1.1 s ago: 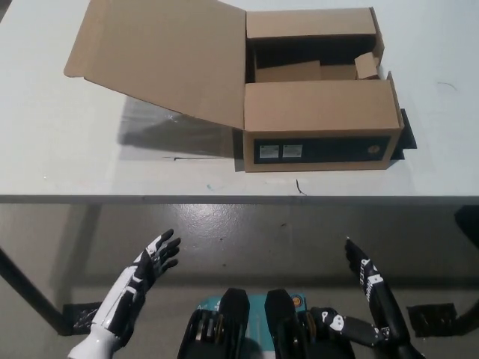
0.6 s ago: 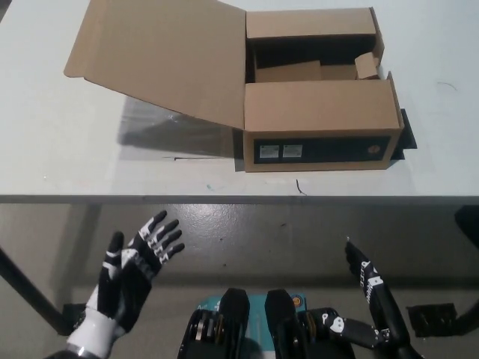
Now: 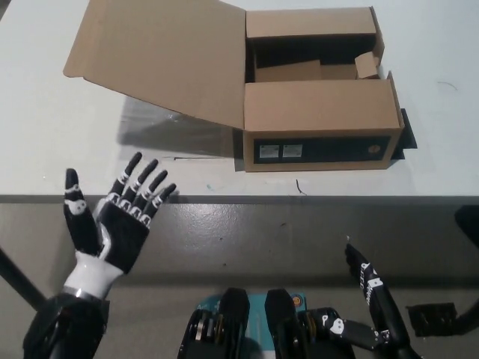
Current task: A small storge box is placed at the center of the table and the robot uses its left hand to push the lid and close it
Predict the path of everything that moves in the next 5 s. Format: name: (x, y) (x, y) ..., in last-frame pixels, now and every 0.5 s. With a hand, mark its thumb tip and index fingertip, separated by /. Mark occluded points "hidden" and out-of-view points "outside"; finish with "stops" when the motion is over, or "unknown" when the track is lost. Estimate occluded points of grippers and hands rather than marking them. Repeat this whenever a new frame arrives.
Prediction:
brown cardboard box lid: (165, 54) (165, 54) (165, 54) (187, 47) (253, 37) (314, 48) (329, 56) (329, 52) (332, 60) stops
left robot hand: (71, 170)/(139, 154) (59, 137)/(135, 119) (88, 118)/(161, 106) (110, 67)/(179, 69) (159, 18)/(227, 24) (247, 36)/(295, 48) (266, 84)/(303, 94) (222, 100)/(280, 99) (157, 200)/(232, 176) (142, 257)/(194, 225) (161, 267)/(173, 238)
right robot hand: (311, 313)/(349, 245) (309, 313)/(347, 245) (308, 312)/(347, 243) (307, 312)/(345, 242) (305, 312)/(343, 241) (303, 313)/(341, 241) (299, 313)/(337, 241) (299, 310)/(336, 238) stops

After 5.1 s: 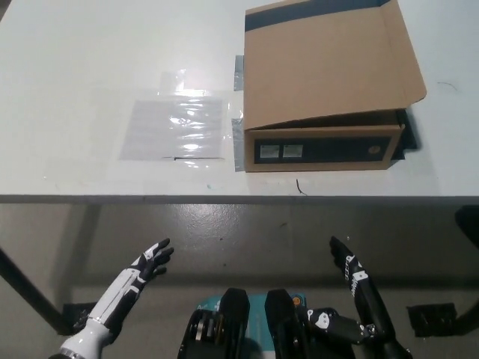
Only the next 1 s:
left robot hand: (165, 269)/(168, 240) (157, 259)/(162, 232) (157, 266)/(163, 234)

